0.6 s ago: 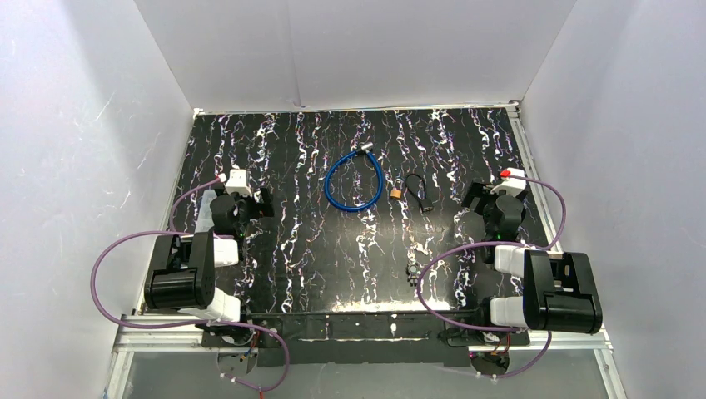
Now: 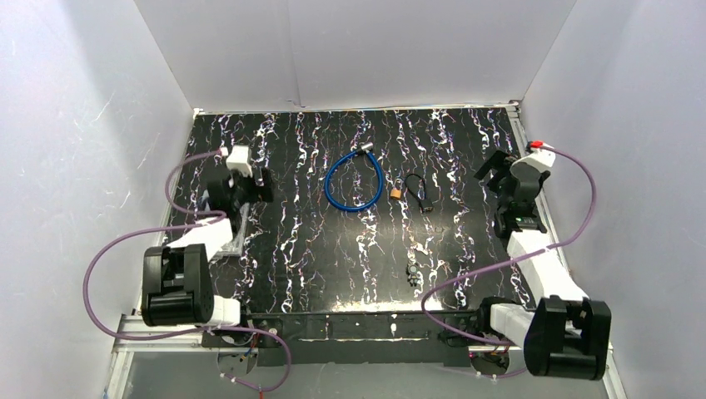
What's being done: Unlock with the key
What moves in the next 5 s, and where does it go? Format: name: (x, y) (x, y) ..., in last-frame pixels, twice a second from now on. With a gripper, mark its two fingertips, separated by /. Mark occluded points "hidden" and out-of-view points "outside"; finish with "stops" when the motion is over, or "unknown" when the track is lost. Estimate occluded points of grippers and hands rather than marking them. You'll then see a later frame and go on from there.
robot's left gripper: (245, 180)/(274, 182) (246, 175)/(275, 180) (246, 208)/(275, 212) (244, 214)/(273, 220) (251, 219)/(278, 226) (265, 222)/(290, 231) (266, 218)/(291, 228) (267, 214)/(292, 224) (266, 213)/(292, 224) (269, 213)/(294, 225) (285, 207)/(308, 222)
robot's right gripper: (487, 162)/(516, 176) (443, 176)/(468, 186) (405, 184)/(435, 191) (409, 216)/(434, 221) (408, 249)/(431, 251) (413, 240)/(429, 242) (413, 241)/(424, 243) (415, 242)/(424, 244) (419, 240)/(419, 240) (420, 237)/(420, 237) (415, 230)/(424, 231)

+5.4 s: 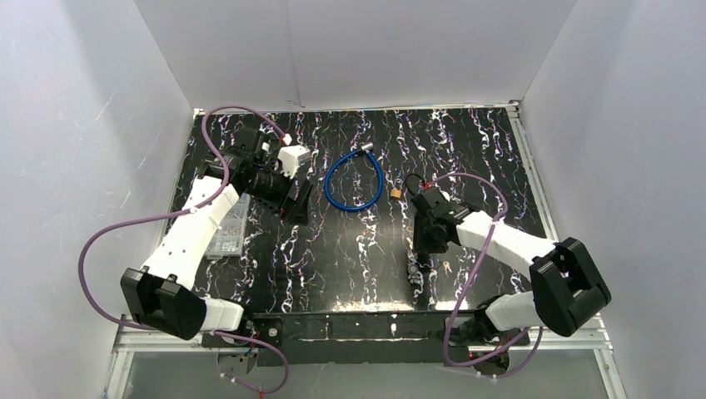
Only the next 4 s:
small metal key: (414, 245) (414, 245) (414, 246) (416, 247) (386, 235) (357, 223) stops
robot's left gripper: (285, 208)/(308, 222) (283, 208)/(307, 222) (282, 207)/(306, 222) (282, 207)/(306, 222) (303, 211)/(318, 236) (336, 205)/(340, 243) (355, 211)/(355, 233) (357, 224)/(356, 227) (352, 226)/(352, 227)
robot's right gripper: (416, 250)/(428, 251) (414, 248)/(422, 249) (417, 243)/(417, 243) (419, 241)/(419, 241) (390, 209)/(390, 209) (355, 213)/(355, 213) (351, 217)/(351, 217) (352, 215)/(352, 215) (358, 218)/(358, 218)

